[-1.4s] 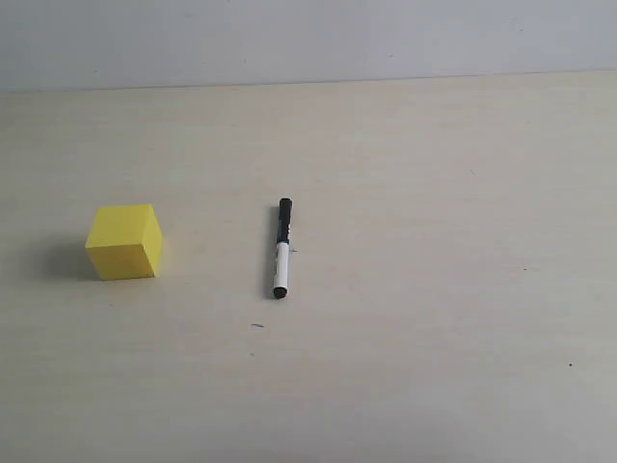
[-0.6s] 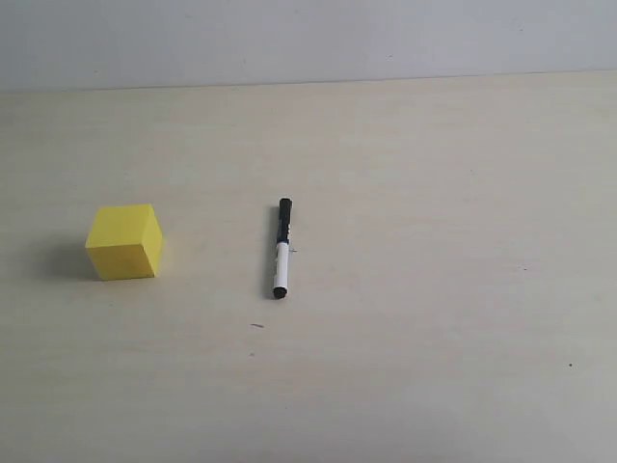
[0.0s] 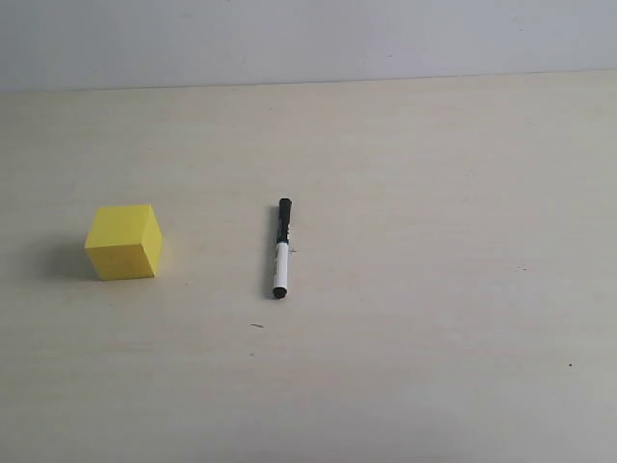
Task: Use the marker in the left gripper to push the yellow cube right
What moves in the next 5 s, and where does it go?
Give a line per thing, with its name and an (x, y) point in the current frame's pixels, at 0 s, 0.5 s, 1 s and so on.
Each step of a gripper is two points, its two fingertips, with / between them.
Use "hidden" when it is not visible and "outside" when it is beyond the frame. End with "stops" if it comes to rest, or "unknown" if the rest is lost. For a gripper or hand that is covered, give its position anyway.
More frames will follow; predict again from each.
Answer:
robot's left gripper: outside outside (112, 78)/(113, 78) outside outside (65, 210)/(66, 210) (284, 219)/(284, 219) (285, 233)/(306, 236) (265, 253)/(318, 263) (264, 252)/(314, 263) (259, 271)/(308, 282)

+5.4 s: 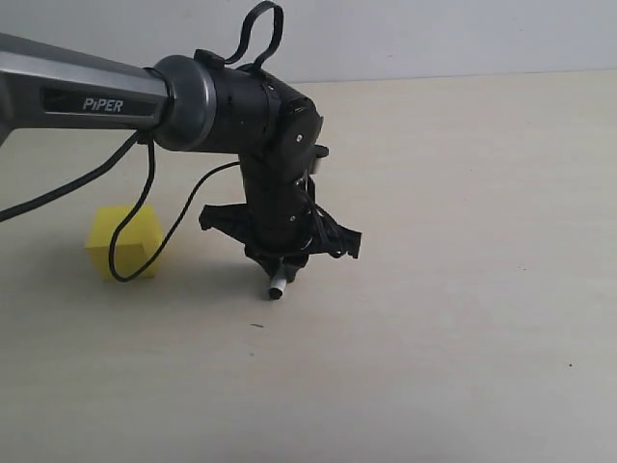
black and white marker: (287, 249) (209, 149) (1, 92) (2, 174) (9, 234) (19, 246) (27, 242) (45, 241) (58, 242) (99, 238) (138, 234)
yellow cube: (124, 242) (124, 242) (124, 242) (124, 242) (124, 242) (124, 242) (128, 242) (137, 241) (161, 242) (201, 241) (226, 240)
robot's left gripper: (279, 275)/(296, 279) (181, 170)/(204, 177) outside outside outside outside outside outside (47, 242)/(41, 258) (72, 241)/(66, 257) (54, 235)/(49, 251)

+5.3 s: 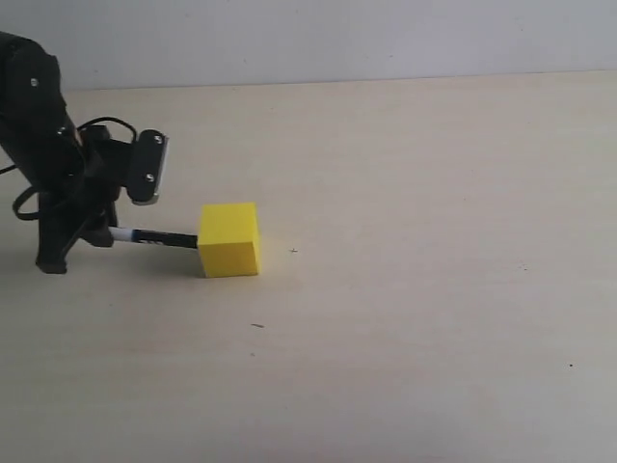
black and white marker: (143, 236) (133, 231) (194, 242) (186, 241) (191, 243) (174, 237) (172, 241) (181, 239) (213, 230) (263, 227) (306, 225)
yellow cube: (228, 240) (256, 239) (278, 239) (278, 239) (302, 239) (302, 239) (302, 239) (313, 240) (340, 241) (369, 243) (396, 244)
robot's left gripper: (109, 231)/(103, 247) (99, 228)/(95, 244) (163, 236)/(158, 251) (155, 237)/(150, 253) (161, 238)/(157, 253) (145, 234)/(141, 249) (142, 238)/(139, 254) (170, 237)/(167, 253) (184, 228)/(181, 244) (210, 231)/(209, 248) (264, 215)/(265, 232)

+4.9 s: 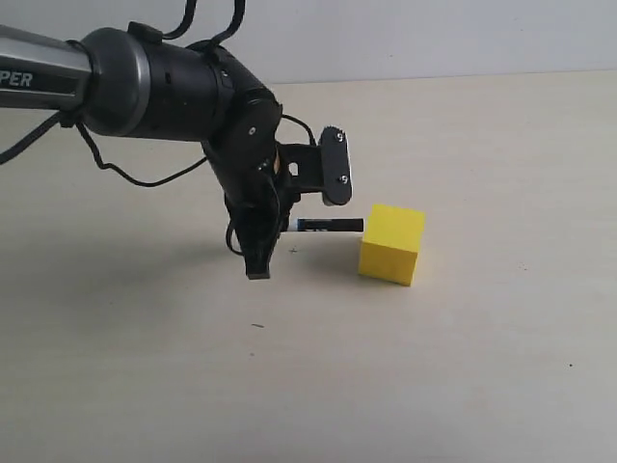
black and white marker: (303, 225) (320, 227) (338, 229) (356, 231) (372, 252) (375, 259) (370, 252) (381, 252) (394, 252) (410, 264) (397, 252)
yellow cube: (391, 244) (414, 244) (436, 245) (459, 245) (471, 247) (478, 248) (480, 248) (484, 248) (490, 248) (504, 249) (514, 249)
robot's left gripper: (271, 224)/(271, 241) (276, 239)/(275, 257) (267, 243)/(268, 260) (325, 234)/(328, 250) (329, 251)/(331, 267) (327, 260)/(330, 276) (357, 246)/(360, 262) (340, 262)/(343, 278) (372, 246)/(376, 263) (373, 259)/(377, 275) (371, 259)/(375, 275)

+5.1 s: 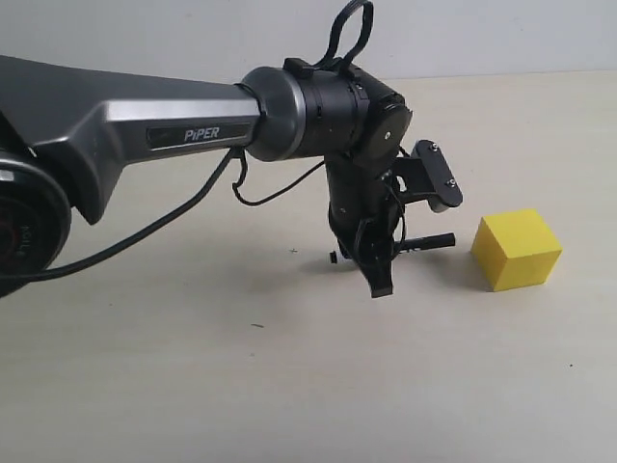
black and white marker: (393, 248) (420, 245) (354, 214) (288, 184) (300, 227) (294, 228) (289, 230) (289, 239) (289, 245) stops
robot's left gripper: (367, 254)/(371, 271) (392, 254)/(398, 269) (332, 199)/(347, 207) (260, 210)/(278, 213) (288, 256)/(306, 257) (288, 251)/(306, 250) (283, 258)/(301, 257) (288, 265)/(307, 264) (286, 274)/(305, 273) (285, 277)/(304, 276) (264, 276)/(324, 275)

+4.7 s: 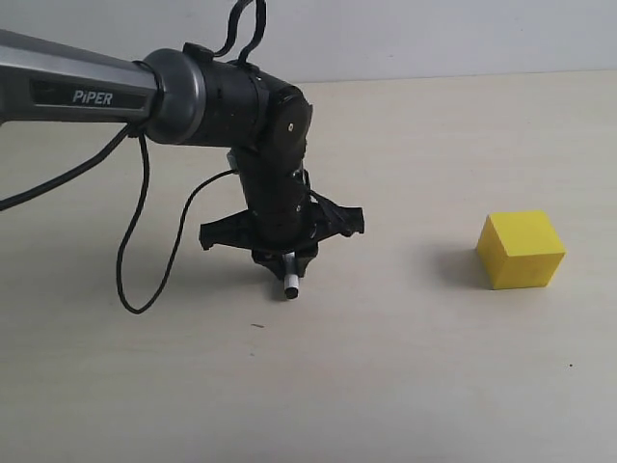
robot's left gripper: (284, 277)/(303, 275) (270, 218)/(327, 223) (312, 149)/(312, 149) (308, 97)/(309, 97) (146, 59)/(147, 59) outside outside outside outside outside outside

